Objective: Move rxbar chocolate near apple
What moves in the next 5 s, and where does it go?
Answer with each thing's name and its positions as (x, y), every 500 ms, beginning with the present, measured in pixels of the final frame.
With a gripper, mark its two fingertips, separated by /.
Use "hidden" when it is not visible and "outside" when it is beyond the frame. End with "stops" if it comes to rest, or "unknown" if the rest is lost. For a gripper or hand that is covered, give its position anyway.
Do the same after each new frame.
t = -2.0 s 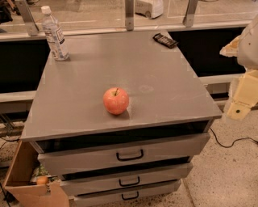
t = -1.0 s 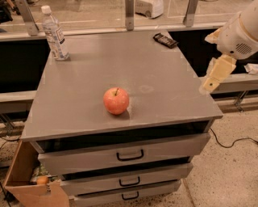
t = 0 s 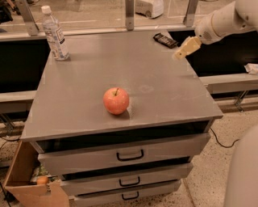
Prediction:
yellow two-finger robot gripper: (174, 58)/(194, 27) (163, 49)/(180, 30) (160, 47)/(175, 31) (159, 48)/(173, 34) (158, 51)/(168, 37) (154, 50)/(164, 37) (152, 48)/(162, 36) (157, 45)/(163, 37) (160, 42)/(163, 38) (163, 40)/(166, 37) (167, 37)/(168, 34)

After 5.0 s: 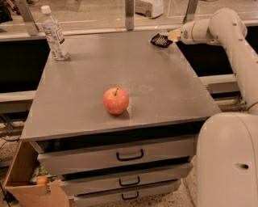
black rxbar chocolate bar: (162, 41) (166, 49) (170, 58) (173, 63) (173, 63) (173, 63) (173, 63) (173, 63) (173, 63) (172, 63) (170, 62)
yellow two-finger robot gripper: (167, 37)/(168, 34) (169, 42)/(170, 40) (171, 48)/(171, 45) (171, 53)/(172, 50) (169, 57)/(170, 54) (167, 60)/(170, 55) (165, 60)/(172, 51) (168, 66)/(177, 50) (171, 71)/(182, 49) (169, 69)/(177, 52) (168, 67)/(172, 55)

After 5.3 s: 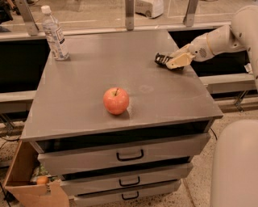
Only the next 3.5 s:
black rxbar chocolate bar: (169, 62) (166, 69) (163, 76) (156, 85) (149, 91) (148, 99) (148, 102) (148, 102)
yellow two-finger robot gripper: (167, 66)/(169, 57) (164, 73)/(166, 63) (161, 80)/(162, 70) (154, 89)/(155, 78) (148, 96)/(148, 84) (147, 100)/(146, 88) (151, 104)/(150, 82) (160, 96)/(161, 71)

